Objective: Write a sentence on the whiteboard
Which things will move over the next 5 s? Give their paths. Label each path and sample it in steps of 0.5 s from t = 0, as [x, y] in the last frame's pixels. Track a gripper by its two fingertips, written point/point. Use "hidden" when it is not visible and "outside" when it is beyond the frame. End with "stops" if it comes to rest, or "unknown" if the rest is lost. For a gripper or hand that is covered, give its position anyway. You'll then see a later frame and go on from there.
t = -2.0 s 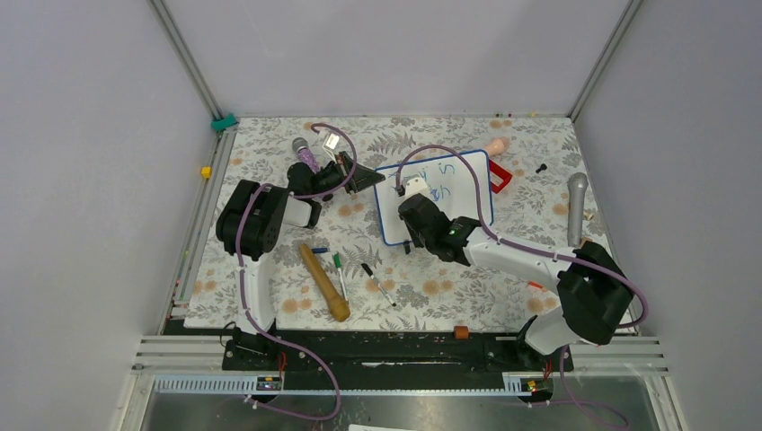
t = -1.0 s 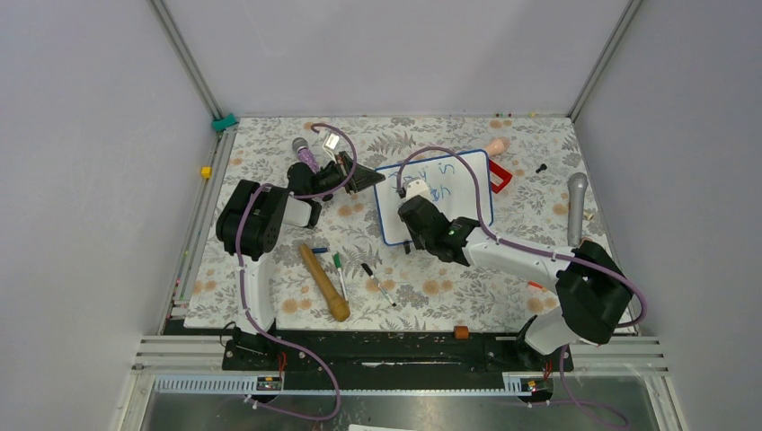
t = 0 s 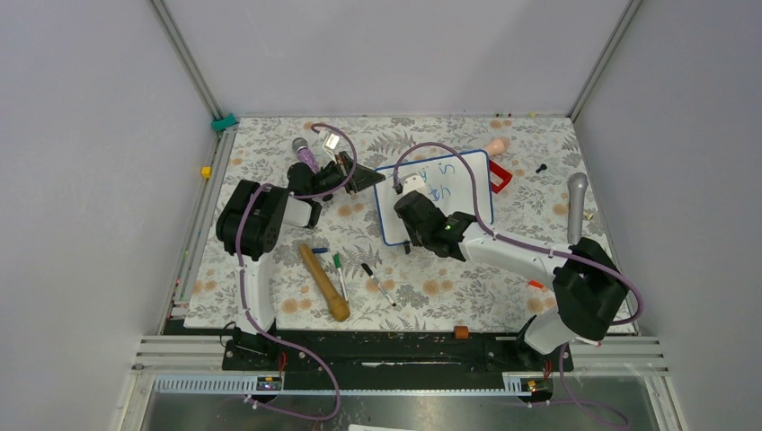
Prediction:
robot's right gripper: [418, 228]/[420, 227] [421, 226]/[424, 225] [425, 227]/[428, 226] [427, 231]/[429, 230] [426, 230]/[429, 228] [426, 225]/[429, 224] [428, 223]/[431, 222] [435, 233]/[438, 232] stops

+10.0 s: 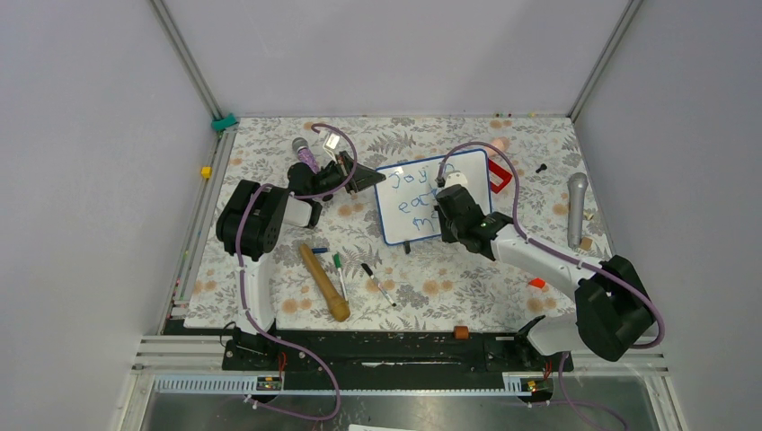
robot's right gripper: [447, 228]/[449, 227] [446, 226]/[449, 226] [446, 219]/[449, 218] [447, 219]/[450, 219] [450, 227]/[453, 226] [448, 218]/[451, 217] [452, 216]/[455, 216] [454, 228]/[457, 227] [459, 213]/[462, 213] [458, 220]/[461, 219] [458, 220]/[461, 220]

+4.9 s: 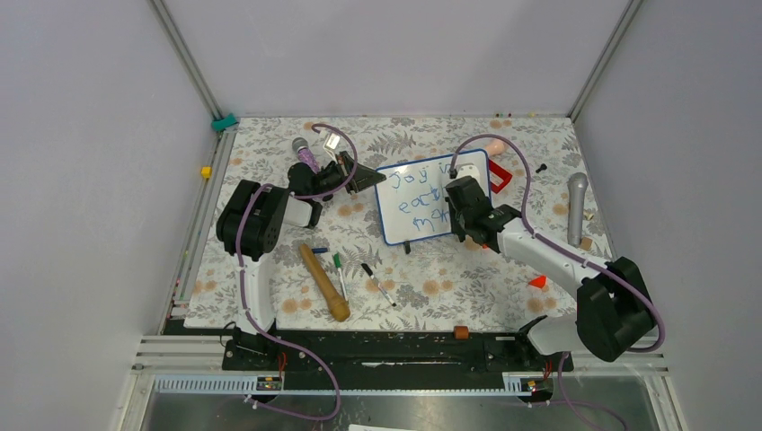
robot's right gripper: [458, 221]/[461, 221] [464, 217]/[467, 217] [460, 217]/[462, 217] [462, 223]/[465, 222] [468, 212]/[471, 212] [468, 213]/[471, 213] [469, 211]/[472, 210] [470, 219]/[473, 219] [471, 217]/[474, 217] [474, 210]/[477, 210] [475, 219]/[478, 219]

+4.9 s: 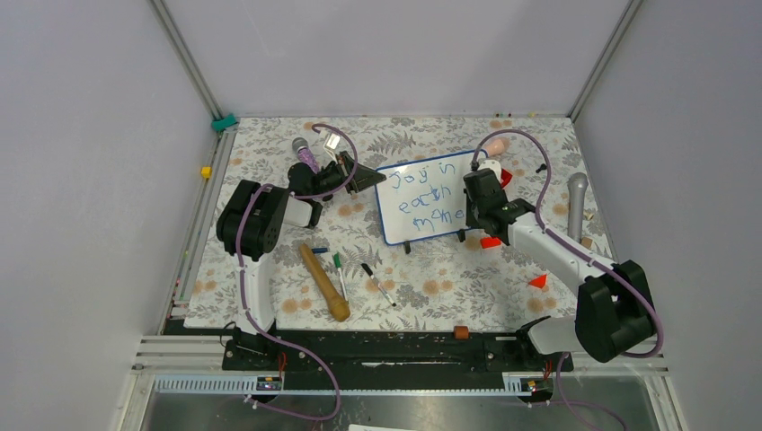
robot's left gripper: [385, 175]/[385, 176] [385, 175]/[385, 176] [385, 175]/[385, 176] [385, 175]/[385, 176] [385, 175]/[385, 176] [385, 175]/[385, 176] [385, 175]/[385, 176] [385, 175]/[385, 176] [384, 180]/[387, 185] [365, 184]/[374, 195] [343, 186]/[352, 192]
robot's right gripper: [475, 216]/[478, 216] [481, 211]/[484, 211] [479, 214]/[482, 214] [484, 209]/[487, 209] [485, 206]/[488, 206] [483, 204]/[486, 204] [483, 217]/[486, 217] [486, 215]/[489, 215] [492, 202]/[495, 202] [495, 203]/[498, 204] [480, 212]/[483, 212]

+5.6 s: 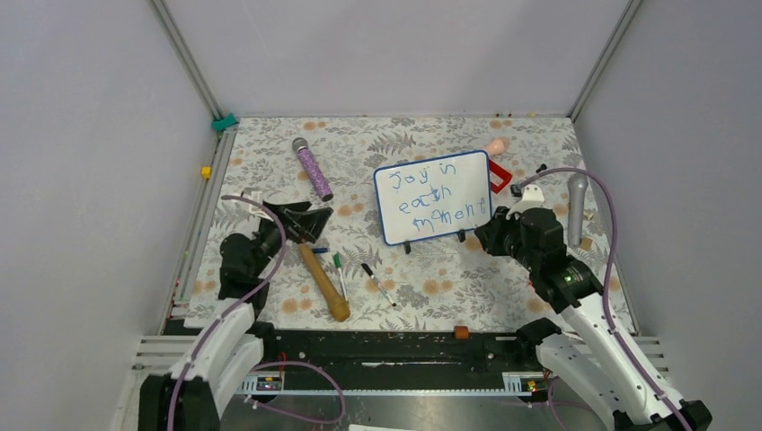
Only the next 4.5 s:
blue marker cap: [319, 250] [322, 248] [327, 245] [327, 247] [328, 248] [328, 249] [336, 247] [345, 245] [356, 241] [368, 236]
white marker with blue tip: [480, 235] [482, 239] [483, 241] [481, 242] [481, 242] [480, 245] [459, 252] [430, 261] [412, 257] [398, 249]
robot's left gripper: [310, 202]/[330, 207] [296, 248]/[310, 229] [288, 245]/[298, 226] [311, 240]/[330, 219] [325, 241]/[336, 227] [323, 249]/[332, 238] [327, 247]/[328, 246] [339, 242]/[339, 241] [358, 231]/[358, 230] [365, 235]/[366, 234]
robot's right gripper: [477, 229]/[479, 229] [479, 236]/[482, 236] [481, 238]/[483, 238] [478, 239]/[481, 239] [478, 240]/[480, 240] [478, 242]/[481, 242] [473, 248]/[475, 248] [435, 256]/[437, 255] [402, 257]/[404, 255] [394, 248]/[396, 247]

